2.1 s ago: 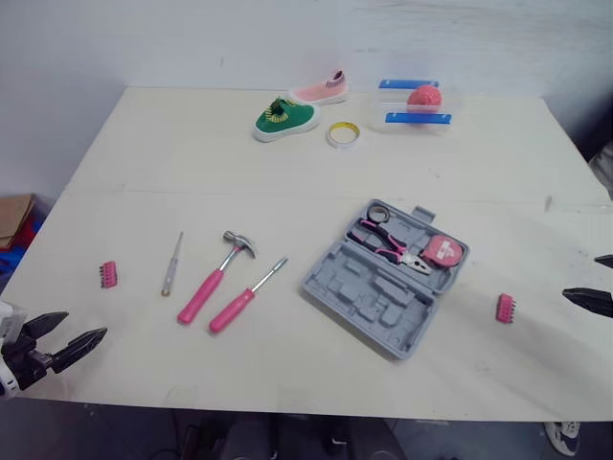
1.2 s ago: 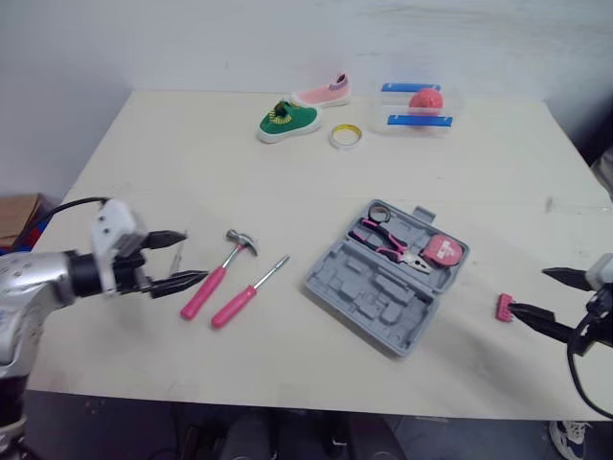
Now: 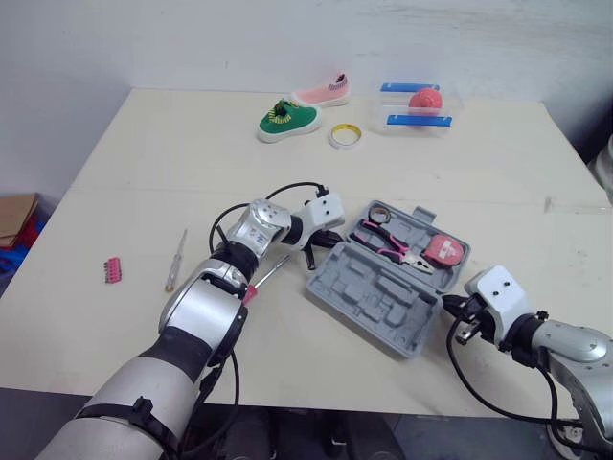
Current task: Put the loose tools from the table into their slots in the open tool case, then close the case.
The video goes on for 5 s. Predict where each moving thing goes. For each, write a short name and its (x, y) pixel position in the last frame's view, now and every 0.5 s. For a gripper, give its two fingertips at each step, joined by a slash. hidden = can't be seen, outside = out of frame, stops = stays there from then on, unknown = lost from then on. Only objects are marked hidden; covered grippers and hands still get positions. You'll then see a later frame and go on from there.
grey plastic tool case: (388, 277) (371, 284) (366, 289) (364, 294) (366, 298) (365, 299) (368, 300) (370, 301) (370, 301) (374, 301) (377, 302)
thin clear tester screwdriver: (176, 263) (167, 267) (166, 268) (166, 268) (170, 266) (167, 268) (169, 267) (171, 265) (172, 265) (172, 260) (243, 270)
pink screwdriver bit holder: (113, 270) (103, 276) (102, 277) (102, 277) (105, 276) (102, 278) (104, 276) (106, 274) (106, 274) hidden hidden
pink screwdriver bit holder: hidden hidden hidden hidden (495, 303) (494, 303) (498, 306) (500, 308) (501, 308) (504, 311) (509, 313)
left gripper: (344, 240)/(342, 244) (325, 258)/(324, 262) (242, 278)/(252, 286) (142, 298)/(166, 311) (46, 322)/(84, 330) (84, 296)/(128, 299) (105, 284)/(151, 281) (106, 287)/(152, 285) (129, 282)/(166, 281) (158, 272)/(175, 272) (233, 277)/(239, 280)
right gripper: (442, 297)/(443, 304) (425, 289)/(427, 294) (470, 285)/(461, 298) (530, 282)/(508, 306) (593, 283)/(559, 309) (528, 240)/(500, 275) (442, 218)/(423, 263) (421, 225)/(406, 272) (395, 232)/(386, 286) (375, 238)/(370, 298) (403, 263)/(393, 318)

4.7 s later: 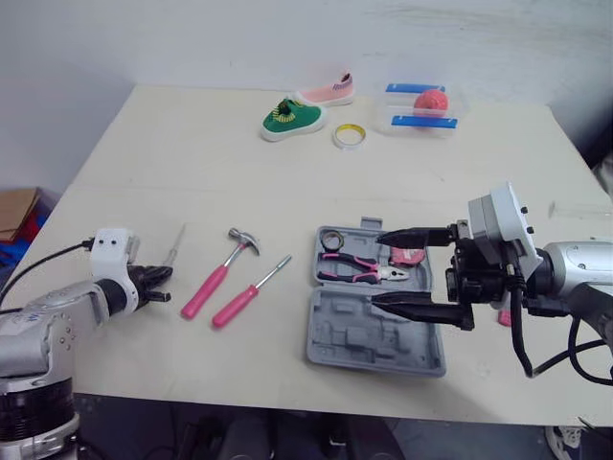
thin clear tester screwdriver: (172, 255) (290, 279) (362, 297) (364, 300) (366, 301) (367, 301) (366, 301) (366, 301) (367, 302) (369, 305) (370, 306)
pink-handled hammer: (219, 273) (224, 272) (227, 271) (226, 271) (227, 271) (228, 272) (227, 273) (227, 273) (228, 274) stops
pink screwdriver bit holder: (506, 312) (511, 314) (513, 314) (512, 313) (513, 314) (513, 314) (511, 314) (511, 314) (511, 315) (514, 318) (516, 320)
left gripper: (165, 268)/(173, 269) (279, 282)/(282, 287) (347, 293)/(347, 300) (354, 295)/(355, 300) (363, 293)/(364, 298) (362, 299)/(362, 304) (366, 303)/(364, 308) (369, 298)/(365, 304) (369, 299)/(367, 304) (371, 300)/(368, 305) (284, 298)/(294, 303)
right gripper: (375, 240)/(370, 299) (421, 278)/(409, 331) (454, 302)/(435, 348) (463, 302)/(439, 344) (459, 298)/(434, 340) (452, 294)/(427, 335) (453, 292)/(428, 333) (452, 293)/(427, 334) (450, 294)/(425, 335) (451, 296)/(425, 335) (495, 297)/(468, 333)

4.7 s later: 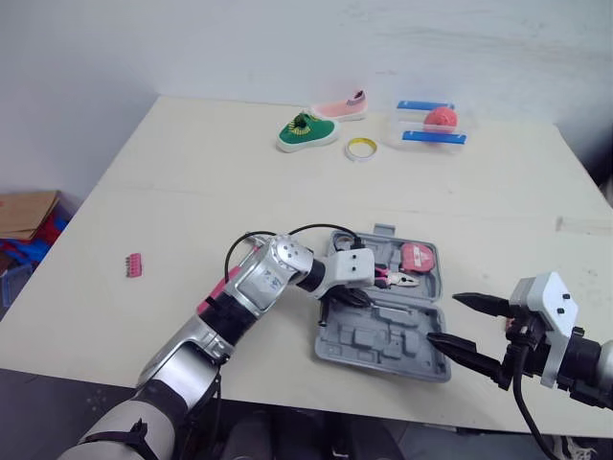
pink-handled hammer: (233, 275) (232, 275) (231, 274) (225, 275) (231, 273) (225, 263) (325, 279) (383, 321) (385, 323) stops
pink screwdriver bit holder: (133, 265) (131, 266) (128, 266) (121, 268) (128, 264) (126, 264) hidden (130, 262) (132, 261) (134, 260) (138, 261)
pink screwdriver bit holder: (514, 319) (517, 320) (520, 321) (514, 317) (519, 322) (516, 320) hidden (521, 320) (523, 322) stops
left gripper: (372, 301)/(369, 306) (226, 297)/(244, 301) (80, 292)/(120, 297) (137, 284)/(173, 299) (194, 273)/(225, 290) (208, 267)/(224, 278) (304, 274)/(307, 291) (363, 306)/(363, 325) (374, 309)/(374, 327) (393, 313)/(393, 322) (389, 316)/(388, 322)
right gripper: (451, 296)/(425, 335) (525, 297)/(496, 331) (598, 299)/(566, 328) (539, 263)/(511, 298) (401, 251)/(389, 304) (367, 251)/(359, 309) (422, 295)/(412, 349) (472, 318)/(453, 365) (477, 313)/(453, 357) (471, 312)/(447, 356) (472, 311)/(446, 352)

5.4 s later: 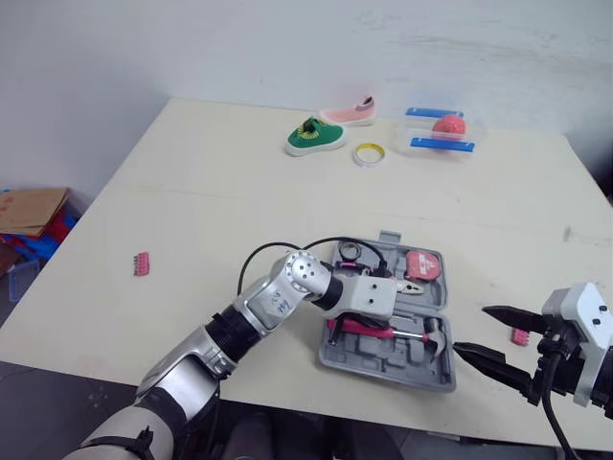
pink screwdriver bit holder: (521, 331) (521, 332) (525, 338) (530, 336) (529, 336) (536, 333) (534, 330) (525, 322) (532, 330) stops
left gripper: (391, 324)/(389, 328) (392, 323)/(390, 328) (396, 327)/(394, 332) (393, 335)/(391, 340) (395, 342)/(393, 347) (406, 293)/(404, 298) (257, 276)/(270, 291) (120, 280)/(154, 286) (102, 285)/(145, 276) (124, 269)/(158, 259) (132, 261)/(159, 257)
right gripper: (482, 309)/(452, 345) (483, 312)/(452, 348) (480, 313)/(449, 348) (477, 312)/(447, 345) (477, 315)/(447, 348) (489, 318)/(458, 352) (573, 326)/(546, 358) (576, 289)/(549, 322) (401, 224)/(399, 280) (352, 240)/(359, 297) (354, 238)/(358, 293)

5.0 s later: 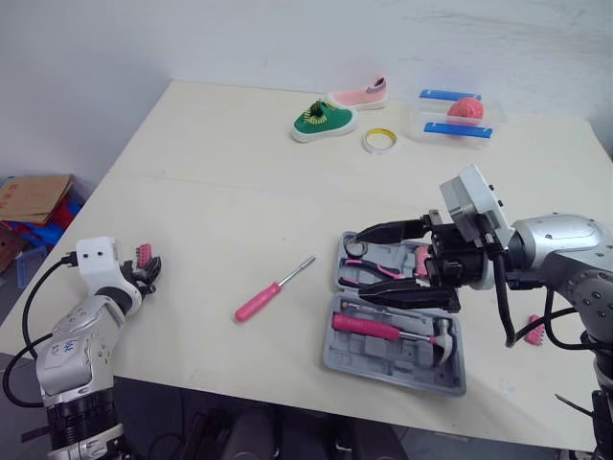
pink screwdriver bit holder: (143, 256) (141, 257) (284, 295) (344, 342) (344, 344) (350, 340) (349, 337) (349, 337) (347, 338) stops
left gripper: (132, 261)/(159, 257) (134, 262)/(149, 260) (278, 286)/(283, 305) (335, 337)/(337, 351) (334, 339)/(338, 352) (341, 330)/(343, 349) (340, 307)/(338, 345) (347, 327)/(345, 342) (341, 325)/(339, 334) (246, 261)/(259, 289) (265, 242)/(272, 284)
right gripper: (354, 238)/(358, 293) (362, 237)/(365, 292) (404, 297)/(401, 350) (428, 321)/(420, 377) (434, 314)/(419, 366) (423, 314)/(405, 362) (414, 314)/(396, 362) (408, 313)/(391, 362) (435, 310)/(412, 352) (561, 333)/(514, 353) (543, 322)/(491, 325)

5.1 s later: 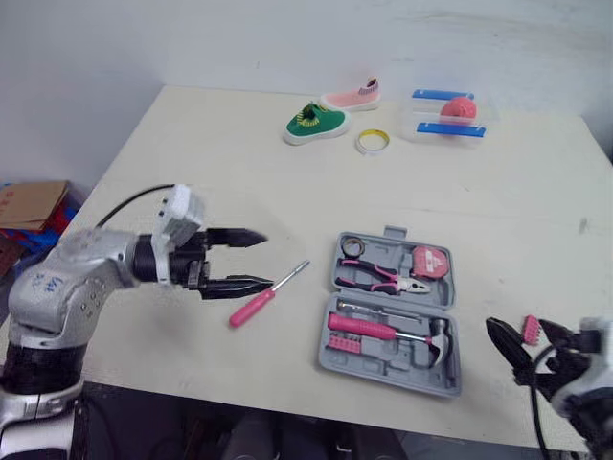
grey plastic tool case: (392, 313) (386, 310) (382, 308) (379, 307) (382, 309) (379, 307) (380, 307) (383, 307) (394, 310) (392, 308) (389, 306)
thin clear tester screwdriver: (377, 311) (373, 308) (369, 306) (366, 306) (369, 307) (366, 306) (367, 306) (370, 306) (379, 310) (377, 306) (376, 305)
pink-handled hammer: (388, 333) (382, 328) (378, 326) (376, 325) (379, 326) (376, 325) (377, 325) (379, 326) (390, 331) (388, 328) (386, 325)
pink screwdriver bit holder: (532, 330) (524, 323) (520, 320) (517, 317) (522, 321) (519, 318) (506, 318) (436, 319) (405, 343) (398, 349) (395, 345)
left gripper: (268, 239)/(275, 283) (363, 241)/(350, 305) (367, 248)/(350, 314) (368, 242)/(353, 307) (366, 241)/(352, 306) (364, 240)/(351, 304) (357, 248)/(345, 312) (325, 292)/(310, 351) (326, 304)/(312, 361) (326, 299)/(314, 357) (328, 299)/(316, 357)
right gripper: (539, 320)/(487, 319) (533, 324)/(489, 323) (533, 323)/(502, 324) (529, 317)/(498, 318) (535, 316)/(510, 320) (536, 318)/(508, 318) (516, 319)/(497, 321) (444, 315)/(435, 332) (409, 333)/(409, 353) (402, 339)/(403, 359) (397, 334)/(397, 355)

